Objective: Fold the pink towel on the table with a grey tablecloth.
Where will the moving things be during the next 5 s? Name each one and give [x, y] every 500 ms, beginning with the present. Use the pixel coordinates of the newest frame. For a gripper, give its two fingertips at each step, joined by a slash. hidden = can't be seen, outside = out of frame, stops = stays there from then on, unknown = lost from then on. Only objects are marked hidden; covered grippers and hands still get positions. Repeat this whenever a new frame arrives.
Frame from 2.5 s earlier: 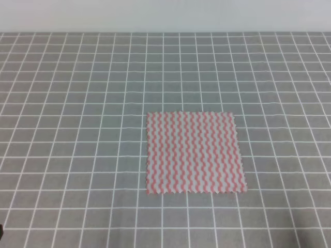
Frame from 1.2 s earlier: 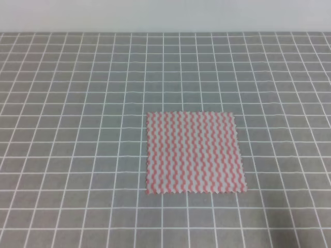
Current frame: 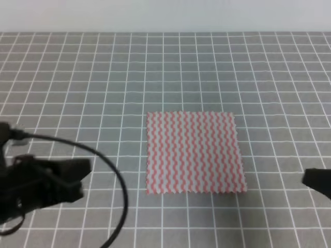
pink zigzag towel: [193, 152] [193, 152] [193, 152] [193, 152] [193, 152] [193, 152] [193, 152] [193, 152] [193, 152] [190, 149] [186, 146]
left gripper: [90, 164]/[82, 186] [113, 162]/[105, 185] [122, 161]/[114, 185] [122, 161]/[114, 185] [123, 162]/[115, 186] [123, 162]/[116, 187] [123, 162]/[116, 187] [124, 163]/[116, 188] [126, 164]/[117, 189] [126, 160]/[115, 191] [127, 157]/[112, 192]
right gripper: [306, 171]/[303, 181] [258, 179]/[258, 190] [236, 178]/[233, 191] [239, 169]/[234, 185] [234, 166]/[229, 186] [237, 165]/[234, 185] [234, 162]/[231, 181] [228, 165]/[225, 184] [231, 170]/[232, 185] [229, 153]/[230, 167] [228, 136]/[229, 149]

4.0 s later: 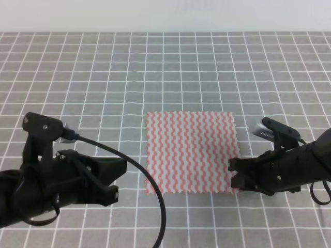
pink zigzag towel: [193, 152] [190, 149] [186, 146] [186, 144] [186, 143] [186, 143] [186, 143] [187, 142] [187, 141] [188, 139] [191, 133]
left gripper: [126, 164]/[117, 189] [126, 160]/[115, 191] [127, 157]/[112, 192] [149, 165]/[162, 197] [161, 167]/[169, 198] [156, 172]/[163, 200] [154, 166]/[160, 193] [152, 170]/[156, 185] [152, 172]/[155, 179] [152, 161]/[155, 165] [151, 133]/[152, 137]
right gripper: [231, 170]/[232, 185] [229, 153]/[230, 167] [228, 136]/[229, 149] [226, 129]/[227, 141] [224, 127]/[224, 136] [223, 124]/[222, 132] [223, 124]/[222, 132] [223, 124]/[222, 133] [223, 124]/[222, 133] [224, 123]/[223, 132] [226, 119]/[225, 127]

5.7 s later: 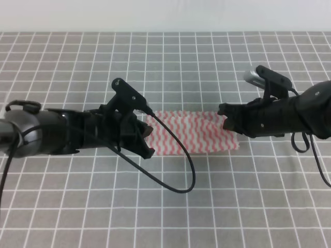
left gripper: [151, 127]/[152, 131] [152, 128]/[153, 131] [153, 129]/[154, 132] [153, 127]/[153, 130] [153, 125]/[153, 128] [154, 121]/[154, 125] [154, 124]/[154, 127] [154, 119]/[154, 122] [153, 117]/[153, 120] [153, 115]/[152, 119] [157, 117]/[156, 121]

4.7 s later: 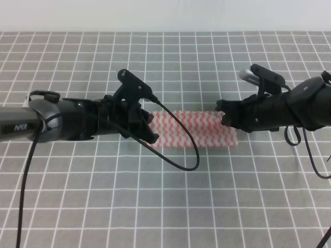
left gripper: [153, 115]/[152, 119] [160, 119]/[159, 122] [164, 117]/[163, 121] [169, 115]/[167, 120] [170, 117]/[168, 122] [168, 119]/[167, 124] [167, 119]/[165, 123] [166, 118]/[164, 122] [166, 98]/[164, 103] [152, 105]/[150, 112] [156, 122]/[155, 128]
right gripper: [223, 116]/[222, 123] [223, 116]/[222, 123] [223, 116]/[222, 123] [223, 115]/[222, 123] [225, 109]/[224, 118] [217, 94]/[216, 104] [216, 89]/[214, 99] [223, 92]/[222, 102] [235, 79]/[237, 89] [219, 100]/[228, 112] [212, 116]/[222, 128]

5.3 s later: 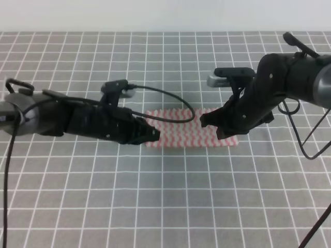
left gripper: [160, 132]/[159, 138] [168, 123]/[167, 130] [163, 123]/[162, 130] [160, 122]/[159, 128] [158, 121]/[157, 128] [159, 123]/[158, 130] stops
right gripper: [208, 125]/[219, 138] [213, 130]/[224, 143] [218, 119]/[228, 134] [221, 113]/[228, 127] [223, 108]/[227, 123] [220, 112]/[223, 128] [222, 112]/[224, 127] [222, 111]/[224, 125] [221, 111]/[224, 125] [223, 117]/[225, 128] [227, 124]/[228, 131]

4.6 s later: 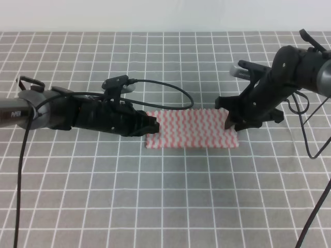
pink zigzag towel: [191, 129] [191, 129] [189, 127] [179, 128] [177, 129] [177, 129] [174, 129] [172, 129] stops
left gripper: [159, 123]/[158, 130] [159, 124]/[158, 131] [160, 125]/[159, 132] [161, 125]/[160, 132] [153, 119]/[152, 126] [156, 124]/[155, 131] [157, 125]/[157, 131] [158, 124]/[157, 131] [155, 125]/[154, 132] [156, 126]/[155, 134] [158, 127]/[157, 135]
right gripper: [224, 118]/[226, 129] [228, 125]/[229, 131] [215, 104]/[216, 110] [188, 111]/[189, 116] [183, 112]/[184, 118] [182, 112]/[183, 118] [171, 113]/[172, 120] [162, 117]/[163, 123] [159, 119]/[160, 125] [158, 117]/[159, 124] [157, 117]/[158, 123]

